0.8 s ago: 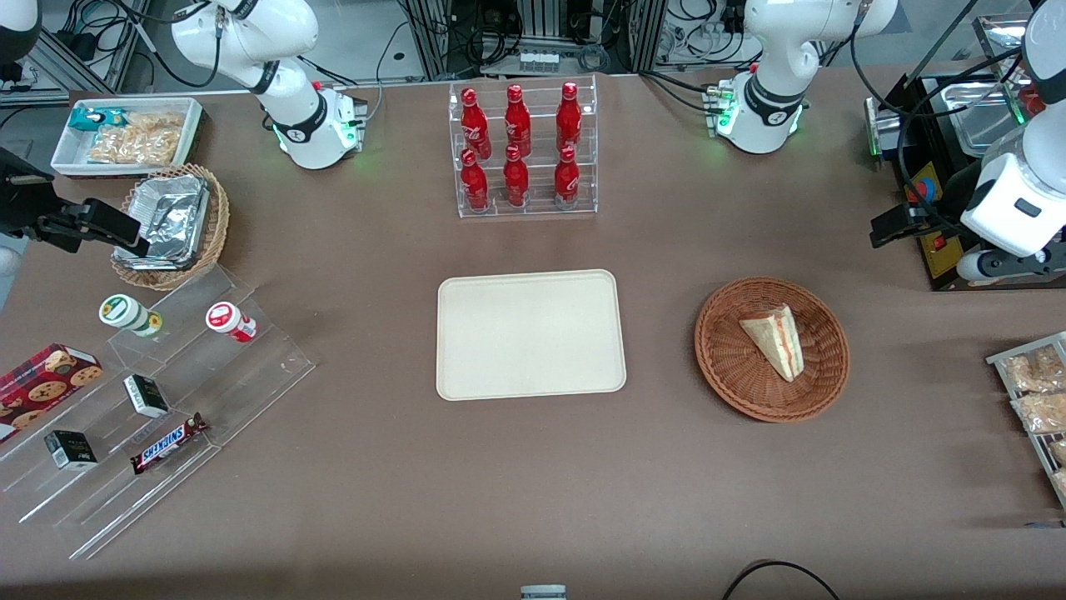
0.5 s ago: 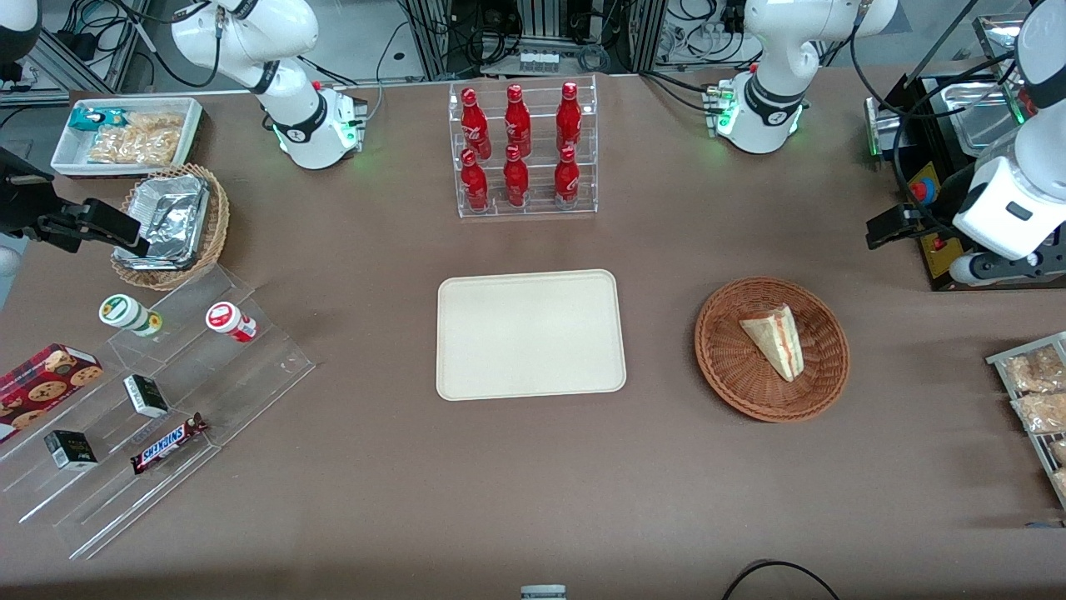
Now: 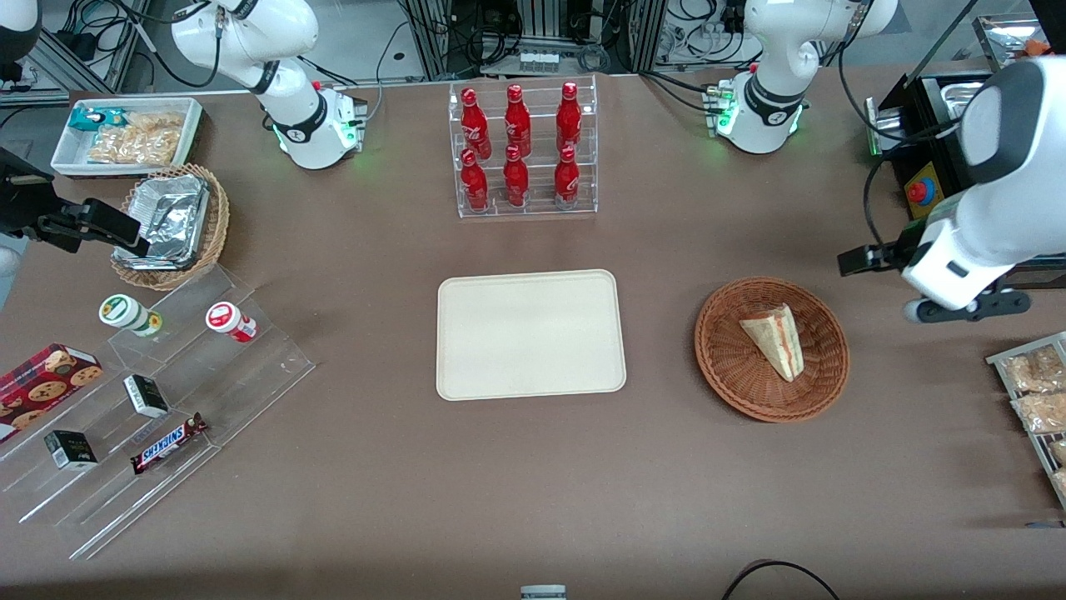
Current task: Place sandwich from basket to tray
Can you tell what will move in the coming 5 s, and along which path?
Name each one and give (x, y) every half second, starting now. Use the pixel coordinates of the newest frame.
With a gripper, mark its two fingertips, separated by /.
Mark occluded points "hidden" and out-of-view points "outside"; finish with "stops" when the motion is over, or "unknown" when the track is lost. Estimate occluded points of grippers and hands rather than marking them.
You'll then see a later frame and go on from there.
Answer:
wrapped triangular sandwich: (775, 342) (775, 342) (775, 342) (775, 342) (772, 341) (758, 337) (744, 334) (706, 330) (634, 330) (574, 329) (543, 325)
gripper: (843, 270)/(903, 263) (805, 299)/(858, 294) (774, 317)/(819, 306) (764, 327)/(803, 306) (758, 335)/(792, 310) (769, 326)/(781, 319) (771, 313)/(778, 311) (709, 300)/(716, 300) (628, 306)/(635, 304) (566, 308)/(573, 307) (534, 303)/(540, 302)

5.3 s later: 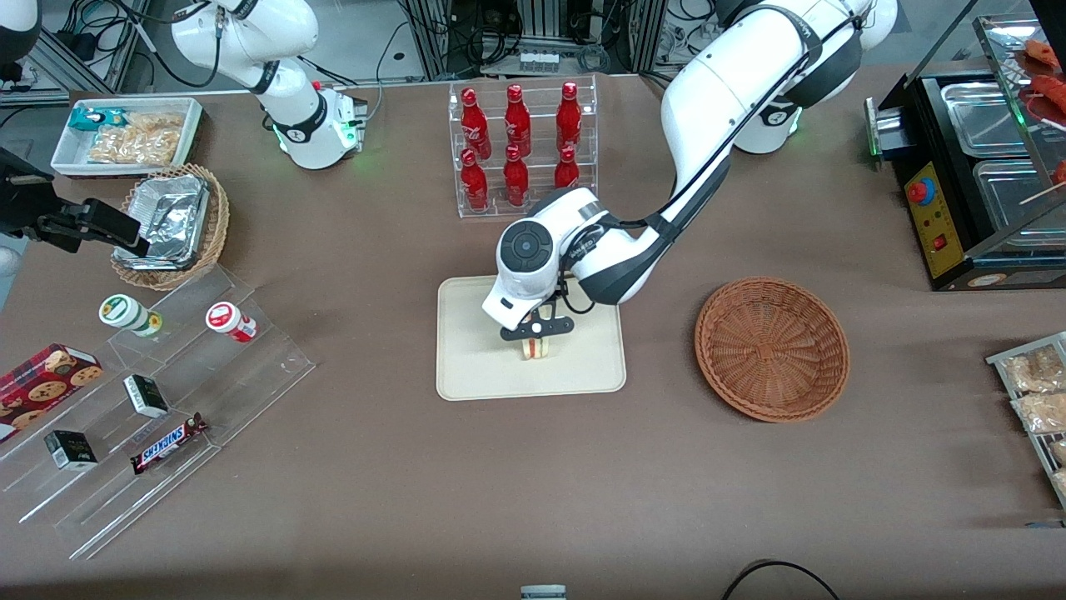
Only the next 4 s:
gripper: (530, 304)/(536, 303) (535, 311)/(544, 309) (516, 316)/(554, 310) (553, 313)/(603, 300) (628, 328)/(680, 313) (698, 314)/(755, 303) (744, 291)/(804, 281) (826, 239)/(892, 239) (875, 214)/(945, 217)

